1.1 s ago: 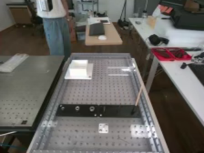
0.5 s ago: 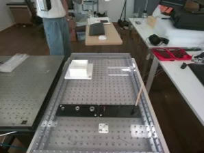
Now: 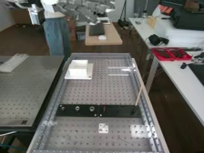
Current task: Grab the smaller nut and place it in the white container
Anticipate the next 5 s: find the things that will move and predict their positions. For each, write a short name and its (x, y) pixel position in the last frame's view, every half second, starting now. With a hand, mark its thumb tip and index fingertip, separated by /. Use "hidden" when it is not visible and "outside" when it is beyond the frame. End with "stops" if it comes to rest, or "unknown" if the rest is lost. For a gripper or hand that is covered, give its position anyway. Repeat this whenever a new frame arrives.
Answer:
white and grey robot hand: (96, 10)/(113, 4) (71, 41)/(92, 42) (57, 67)/(72, 71) (50, 84)/(62, 88) (50, 89)/(60, 93) (53, 92)/(60, 95) (56, 95)/(63, 97) (57, 101)/(63, 104) (59, 106)/(64, 109) (60, 107)/(64, 109) (61, 108)/(64, 110)
human hand in black glove on the left: outside outside (50, 4)/(53, 7) (49, 9)/(52, 11) (50, 12)/(53, 14) (51, 15)/(54, 17) (52, 17)/(54, 19) (53, 20)/(56, 23) (54, 21)/(56, 24) (54, 22)/(56, 25) (55, 23)/(57, 25)

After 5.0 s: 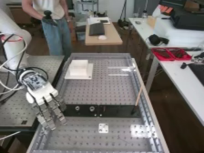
white and grey robot hand: (61, 108)/(64, 110) (61, 108)/(64, 110) (61, 108)/(64, 110) (61, 108)/(64, 110) (62, 108)/(64, 110) (62, 107)/(65, 109) (67, 88)/(71, 89) (72, 66)/(77, 66) (74, 58)/(80, 59) (75, 58)/(83, 59) (77, 54)/(87, 55)
human hand in black glove on the left: (55, 23)/(57, 25) (55, 23)/(57, 26) (55, 23)/(57, 26) (55, 24)/(57, 26) (55, 24)/(57, 26) (56, 22)/(57, 24) (57, 16)/(59, 17) (59, 11)/(62, 13) (60, 8)/(62, 10) (60, 5)/(63, 7) (60, 2)/(63, 4)
bare human hand on the right: (69, 27)/(71, 32) (69, 27)/(70, 31) (69, 27)/(70, 31) (69, 27)/(70, 31) (69, 27)/(70, 31) (68, 27)/(70, 31) (68, 27)/(69, 31) (68, 27)/(69, 31) (71, 26)/(73, 30) (77, 24)/(78, 27) (82, 22)/(83, 25)

